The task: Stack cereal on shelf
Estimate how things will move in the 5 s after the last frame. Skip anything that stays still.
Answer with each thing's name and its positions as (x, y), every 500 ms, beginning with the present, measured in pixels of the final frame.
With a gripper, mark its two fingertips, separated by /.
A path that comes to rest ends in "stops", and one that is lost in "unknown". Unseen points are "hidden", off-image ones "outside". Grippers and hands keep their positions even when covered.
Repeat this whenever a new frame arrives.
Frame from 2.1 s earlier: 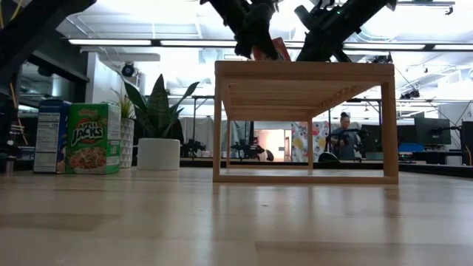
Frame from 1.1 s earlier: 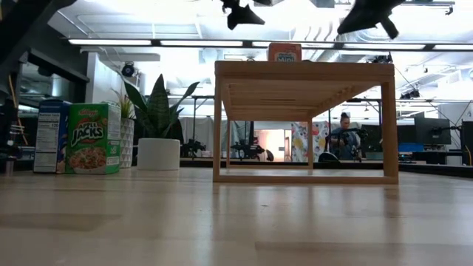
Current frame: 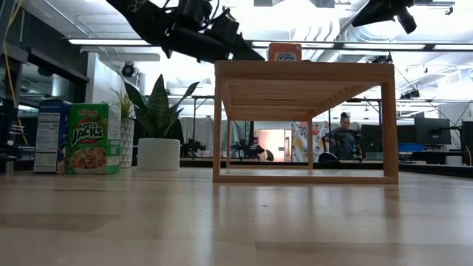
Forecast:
orange Mini-Wheats cereal box: (285, 66) (289, 66) (289, 66) (289, 66) (289, 66) (295, 65) stops
robot's left gripper: (259, 71)/(265, 60) (274, 76)/(279, 65) (273, 74)/(279, 69) (276, 73)/(280, 65) (272, 60)/(275, 49) (279, 54)/(281, 40) (272, 64)/(281, 53) (273, 60)/(284, 49) (280, 62)/(290, 49) (280, 58)/(292, 45) (287, 66)/(300, 54)

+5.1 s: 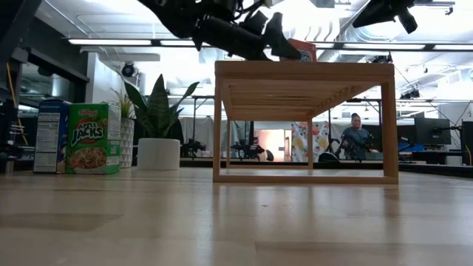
orange Mini-Wheats cereal box: (298, 64) (295, 65) (273, 46) (269, 69) (271, 75) hidden hidden hidden hidden hidden hidden
robot's left gripper: (289, 69)/(301, 57) (288, 69)/(295, 62) (268, 41)/(273, 38) (272, 76)/(278, 72) (269, 77)/(276, 74) (270, 83)/(278, 80) (270, 82)/(278, 79) (271, 83)/(282, 78) (273, 83)/(284, 77) (267, 69)/(278, 63) (252, 61)/(258, 58)

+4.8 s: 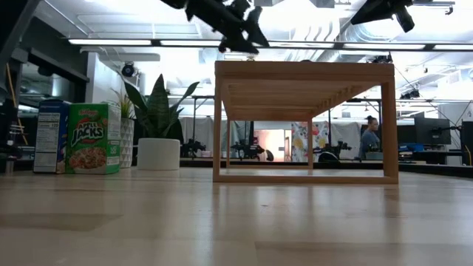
robot's left gripper: (258, 51)/(268, 45) (252, 83)/(252, 83) (263, 86)/(263, 86) (271, 82)/(271, 82) (259, 85)/(259, 85) (267, 86)/(267, 86) (274, 84)/(274, 84) (266, 83)/(266, 83) (269, 81)/(269, 81) (267, 78)/(267, 78) (269, 83)/(269, 83)

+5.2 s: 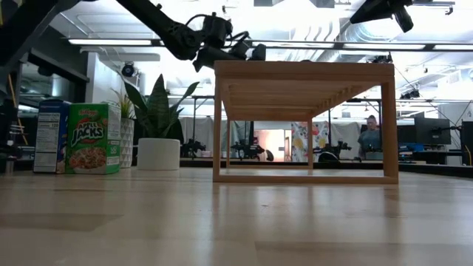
robot's left gripper: (271, 81)/(271, 81) (268, 79)/(268, 79) (271, 83)/(271, 83) (272, 84)/(272, 84) (269, 83)/(269, 83) (268, 80)/(268, 80) (268, 76)/(268, 76) (270, 81)/(270, 81) (259, 65)/(259, 65) outside outside
robot's right gripper: (350, 22)/(350, 22) (350, 22)/(350, 22) (350, 22)/(350, 22) (350, 22)/(350, 22) (350, 22)/(350, 22) (350, 22)/(350, 22) (350, 21)/(350, 21) (349, 20)/(349, 20) (348, 18)/(348, 18) (346, 18)/(346, 18) outside/(346, 13)

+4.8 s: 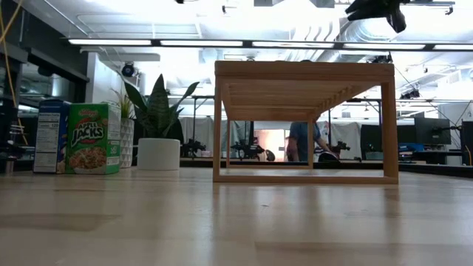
blue cereal box: hidden hidden hidden hidden hidden hidden hidden hidden hidden (312, 28) (346, 38)
robot's right gripper: (345, 14)/(347, 18) outside outside outside outside outside outside outside outside (301, 16)/(309, 23) (341, 25)/(352, 31)

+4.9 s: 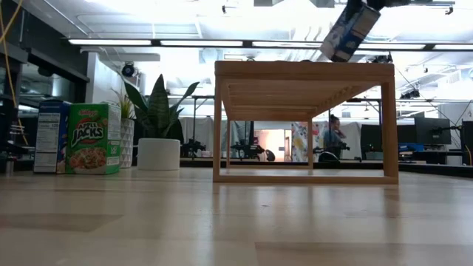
blue cereal box: (350, 33) (330, 61) (327, 64) (325, 65) (320, 67) (315, 69) stops
robot's right gripper: (345, 22)/(356, 28) (327, 52)/(338, 56) (323, 58)/(333, 61) (318, 57)/(332, 62) (308, 55)/(323, 61) (321, 30)/(335, 38) (345, 54)/(347, 55) (326, 76)/(327, 76) (325, 75)/(325, 75) (328, 72)/(328, 72) (352, 34)/(352, 34)

